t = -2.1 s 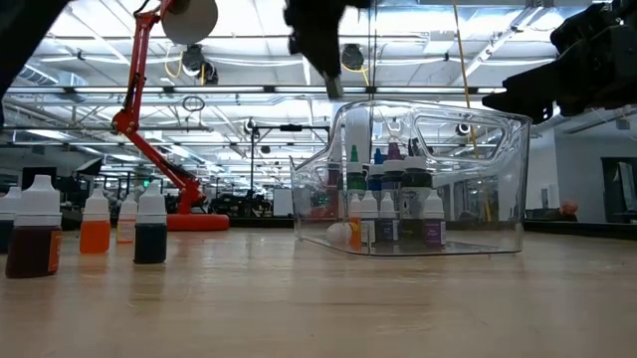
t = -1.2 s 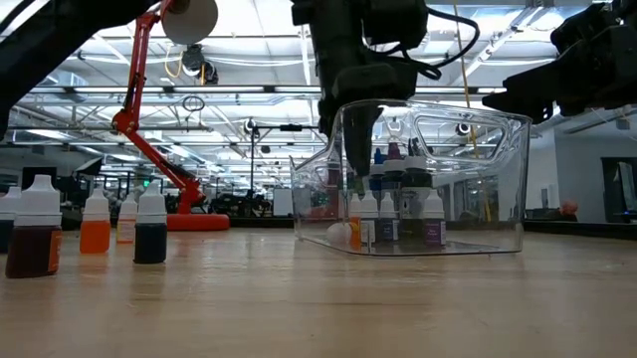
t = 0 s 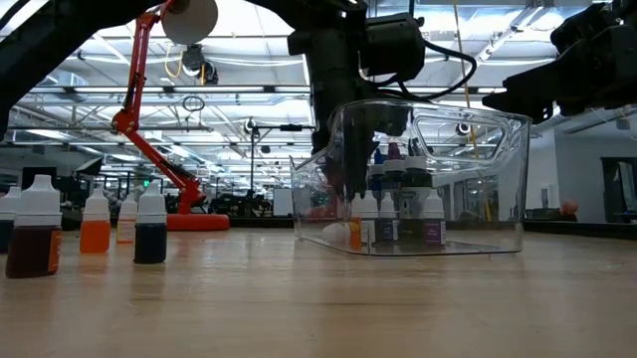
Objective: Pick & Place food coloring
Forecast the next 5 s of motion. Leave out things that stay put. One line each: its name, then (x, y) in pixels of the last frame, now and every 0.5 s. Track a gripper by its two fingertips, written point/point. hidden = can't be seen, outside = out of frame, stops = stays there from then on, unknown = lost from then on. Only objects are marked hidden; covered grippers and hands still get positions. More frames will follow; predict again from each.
robot's left gripper: (354, 212)/(356, 212) (359, 211)/(363, 211) (361, 211)/(366, 210) (358, 194)/(363, 192) (309, 138)/(312, 132) (232, 87)/(235, 84) (147, 148)/(157, 150) (129, 189)/(148, 196) (122, 212)/(142, 216) (116, 222)/(135, 227) (118, 222)/(135, 227)

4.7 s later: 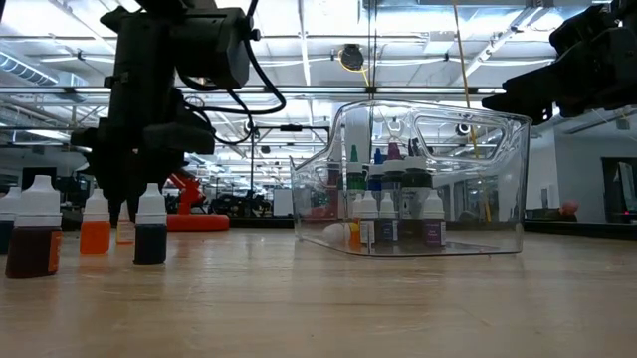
peach food coloring bottle: (127, 220) (127, 220) (156, 196) (290, 76) (360, 97) (374, 154) (369, 173) (346, 140) (328, 179) (321, 210) (321, 212)
robot's left gripper: (117, 222)/(135, 227) (120, 222)/(133, 226) (144, 214)/(149, 216) (300, 54)/(304, 48) (369, 93)/(372, 88) (380, 154)/(382, 151) (376, 165)/(379, 162) (345, 140)/(347, 139) (329, 180)/(332, 180) (324, 214)/(326, 214) (328, 218)/(331, 218)

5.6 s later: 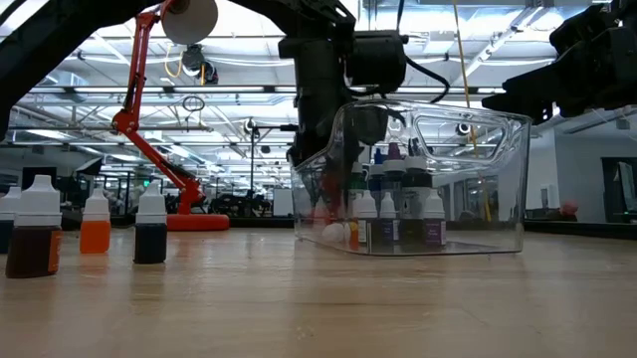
dark purple food coloring bottle: (151, 226) (151, 226) (151, 226) (151, 226) (151, 226) (151, 226) (151, 226) (152, 226) (152, 226) (223, 235) (295, 245)
robot's left gripper: (323, 211)/(332, 211) (291, 126)/(297, 118) (223, 76)/(217, 60) (160, 167)/(147, 153) (166, 210)/(159, 203) (166, 209)/(160, 200) (162, 221)/(156, 215) (167, 234)/(160, 229) (161, 235)/(153, 230) (170, 232)/(169, 231) (248, 214)/(246, 213)

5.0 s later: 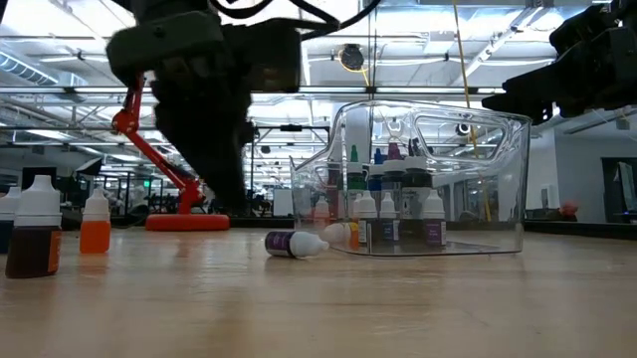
dark purple food coloring bottle: (295, 245) (297, 244) (303, 244) (292, 193) (334, 75) (368, 12) (373, 24) (375, 41) (375, 53) (375, 64) (375, 67)
robot's left gripper: (248, 214)/(246, 213) (301, 218)/(282, 225) (305, 257)/(289, 265) (286, 251)/(280, 252) (351, 65)/(345, 63) outside (383, 40)/(383, 38) (384, 43)/(384, 41) (385, 55)/(385, 53) (385, 68)/(385, 66) (384, 65)/(384, 63)
robot's right gripper: (502, 97)/(486, 112) (502, 97)/(486, 112) (501, 103)/(485, 117) (501, 106)/(485, 119) (501, 106)/(485, 119) (495, 62)/(482, 89) (492, 48)/(481, 73) (466, 30)/(459, 57) (374, 52)/(377, 69) (361, 53)/(365, 68) (368, 58)/(370, 71)

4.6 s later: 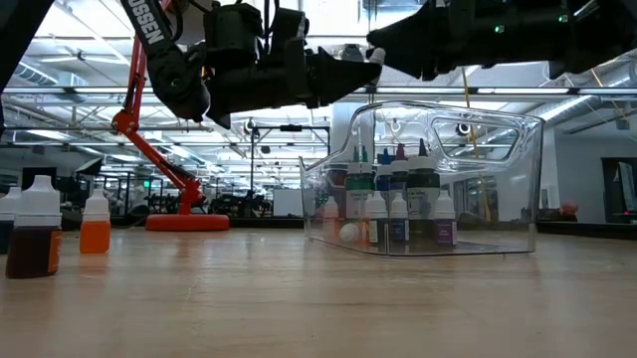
dark purple food coloring bottle: (375, 67) (375, 67) (375, 67) (380, 70) (400, 75) (414, 76) (418, 96) (419, 115) (411, 80) (392, 44) (380, 16)
robot's left gripper: (384, 67)/(384, 65) (384, 65)/(385, 63) (384, 65)/(384, 63) (384, 67)/(385, 65) (379, 49)/(378, 30) (380, 61)/(379, 42) (380, 67)/(379, 48) (381, 74)/(380, 55) (383, 82)/(382, 63) (382, 56)/(384, 35) (381, 53)/(382, 31)
robot's right gripper: (365, 50)/(368, 64) (368, 59)/(370, 72) (368, 64)/(370, 70) (371, 70)/(371, 72) (391, 64)/(390, 67) (406, 81)/(404, 85) (405, 87)/(403, 91) (411, 140)/(409, 142) (400, 86)/(399, 89) (378, 33)/(377, 35) (376, 20)/(376, 22)

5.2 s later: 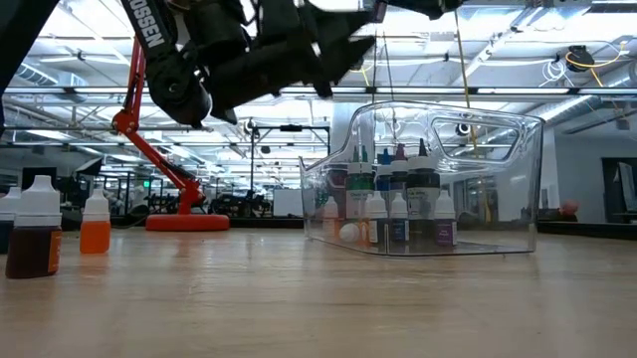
dark purple food coloring bottle: (378, 7) (376, 6) (379, 7) (382, 11) (384, 19) (378, 49) (365, 79) (353, 93) (348, 98) (356, 97) (366, 95)
robot's left gripper: (378, 35)/(376, 11) (377, 25)/(379, 1) (394, 22)/outside (393, 23)/(398, 3) (393, 21)/(393, 12) (394, 65)/(395, 60) (362, 92)/(363, 89) (347, 111)/(348, 109) (345, 113)/(346, 110) (345, 113)/(346, 111) (346, 91)/(346, 81)
robot's right gripper: outside/(376, 1) outside outside (373, 0)/(373, 3) outside/(378, 2) (386, 16)/(387, 28) (381, 61)/(383, 69) (356, 90)/(357, 97) (351, 103)/(352, 107) (352, 110)/(352, 110) (395, 75)/(394, 76)

